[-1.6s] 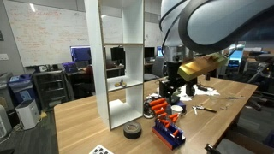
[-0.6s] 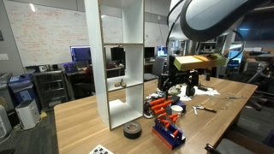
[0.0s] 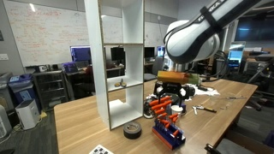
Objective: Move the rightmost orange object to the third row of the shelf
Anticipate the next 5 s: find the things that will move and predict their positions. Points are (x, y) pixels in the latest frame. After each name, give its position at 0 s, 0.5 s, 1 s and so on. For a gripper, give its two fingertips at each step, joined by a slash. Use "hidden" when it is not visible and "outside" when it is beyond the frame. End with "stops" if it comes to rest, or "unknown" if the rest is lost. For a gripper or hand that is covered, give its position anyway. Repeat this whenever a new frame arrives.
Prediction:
small orange T-handle hex key: (176, 134) (176, 134) (176, 134) (176, 134) (176, 134) (176, 135) (176, 135) (177, 135) (179, 130) (177, 116) (173, 99)
gripper: (179, 106)/(160, 103) (182, 119)/(167, 113) (186, 128)/(172, 120) (185, 134)/(171, 126) (185, 140)/(172, 131) (185, 142)/(173, 134) (179, 140)/(175, 136) (177, 138)/(176, 137) (181, 133)/(179, 132) (181, 123)/(179, 123) (179, 109)/(178, 109)

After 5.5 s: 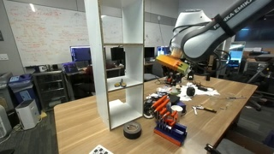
small orange T-handle hex key: (169, 82) (154, 57) (141, 43) (131, 33) (123, 33) (119, 40) (118, 39) (117, 41) stops
gripper: (170, 82)/(169, 82) (154, 57)/(153, 57) (142, 44)/(140, 43) (133, 32)/(132, 31) (124, 34)/(122, 33) (120, 41)/(119, 41) (120, 39)/(119, 39) (122, 40)/(117, 38) (130, 40)/(119, 36) (136, 36)/(124, 33) (140, 37)/(128, 34)

